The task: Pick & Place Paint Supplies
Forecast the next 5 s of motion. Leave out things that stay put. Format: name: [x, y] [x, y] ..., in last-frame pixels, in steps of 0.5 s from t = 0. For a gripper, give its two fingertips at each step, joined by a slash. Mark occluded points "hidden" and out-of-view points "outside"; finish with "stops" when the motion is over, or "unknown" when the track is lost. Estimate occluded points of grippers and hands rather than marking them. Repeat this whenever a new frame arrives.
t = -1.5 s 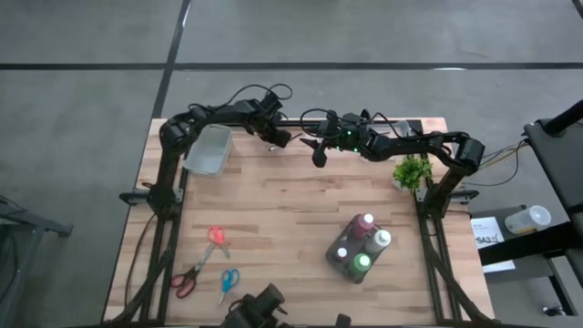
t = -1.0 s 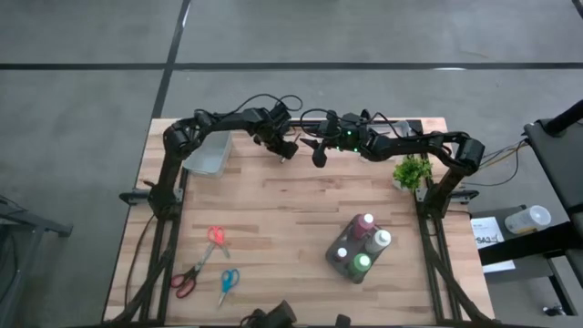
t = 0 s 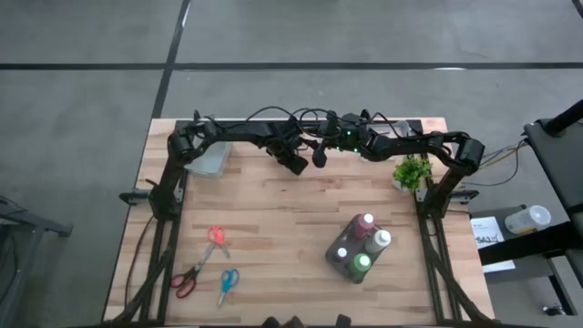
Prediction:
robot's left gripper: [296, 167]/[296, 167] [280, 123]/[280, 123] [249, 142]/[249, 142] [240, 167]/[240, 167] [236, 179]/[236, 179] [234, 180]/[234, 180] [232, 179]/[232, 179] [235, 182]/[235, 182] stops
robot's right gripper: [300, 138]/[303, 130] [301, 140]/[304, 132] [301, 140]/[304, 132] [301, 140]/[304, 132] [301, 140]/[304, 132] [301, 140]/[304, 132] [301, 141]/[304, 133] [300, 141]/[303, 133] [299, 142]/[302, 134] [301, 145]/[306, 139] [306, 157]/[312, 152]

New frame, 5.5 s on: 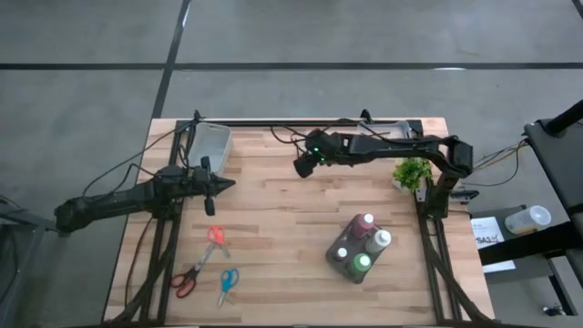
thin black paintbrush: [298, 156] [298, 156] [298, 156] [298, 156] [298, 156] hidden hidden hidden hidden [335, 137] [375, 135]
robot's right gripper: [304, 155]/[310, 150] [294, 159]/[301, 154] [297, 164]/[303, 158] [297, 167]/[303, 162] [298, 169]/[303, 165] [301, 168]/[301, 168] [301, 168]/[301, 168] [298, 162]/[298, 162] [303, 149]/[303, 149] [341, 142]/[341, 142] [388, 142]/[388, 142]

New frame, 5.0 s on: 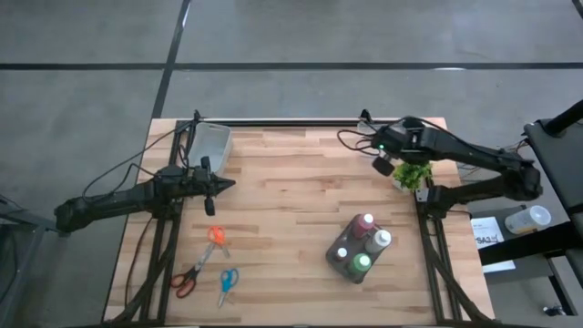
robot's right gripper: [388, 142]/[388, 142] [400, 145]/[400, 145] [398, 140]/[398, 140] [393, 142]/[393, 142] [393, 141]/[393, 141] [392, 143]/[394, 138] [389, 140]/[390, 136] [368, 131]/[370, 127] [347, 147]/[349, 142] [360, 162]/[362, 157] [373, 178]/[374, 173]

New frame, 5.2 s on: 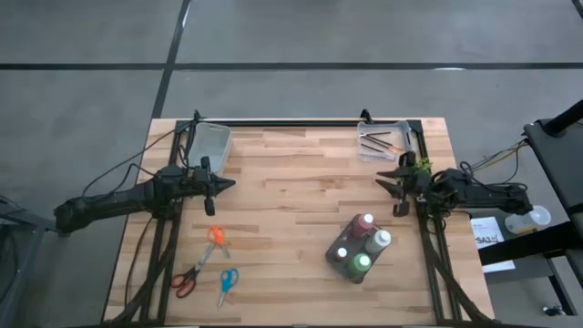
robot's left gripper: [235, 182]/[235, 182] [235, 183]/[235, 183] [235, 183]/[235, 183] [235, 183]/[235, 183] [235, 180]/[235, 180] [234, 179]/[234, 179] [222, 174]/[223, 175] [212, 194]/[219, 197] [207, 214]/[223, 216] [214, 229]/[231, 229] [219, 232]/[236, 232]

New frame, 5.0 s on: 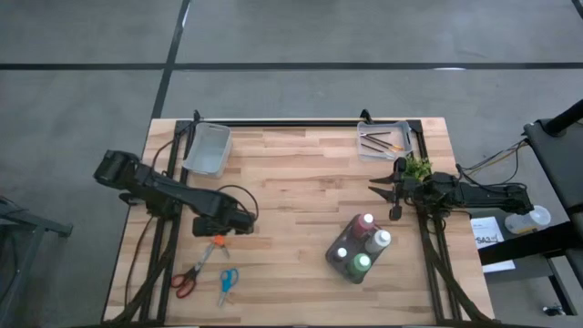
orange scissors: [219, 240] [219, 240] [219, 241] [219, 241] [219, 241] [219, 241] [219, 240] [219, 237] [220, 225] [215, 198] [206, 161]
robot's left gripper: [219, 232]/[236, 232] [223, 229]/[240, 230] [222, 231]/[237, 228] [217, 232]/[232, 230] [217, 234]/[233, 232] [218, 233]/[228, 232] [221, 233]/[223, 233] [223, 232]/[223, 232] [228, 223]/[228, 223] [211, 183]/[212, 183] [201, 134]/[201, 135]

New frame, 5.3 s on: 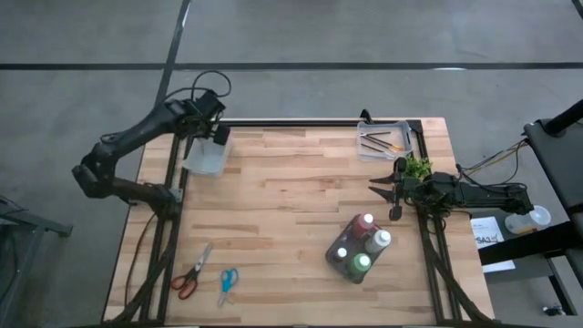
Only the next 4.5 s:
orange scissors: [200, 137] [203, 143] [209, 151] [212, 155] stops
robot's left gripper: [204, 128]/[204, 129] [207, 137]/[208, 138] [213, 146]/[215, 147] [211, 143]/[216, 146] [205, 147]/[211, 149] [208, 184]/[215, 186] [212, 224]/[219, 226] [210, 255]/[217, 257] [200, 287]/[206, 289] [195, 291]/[201, 295]

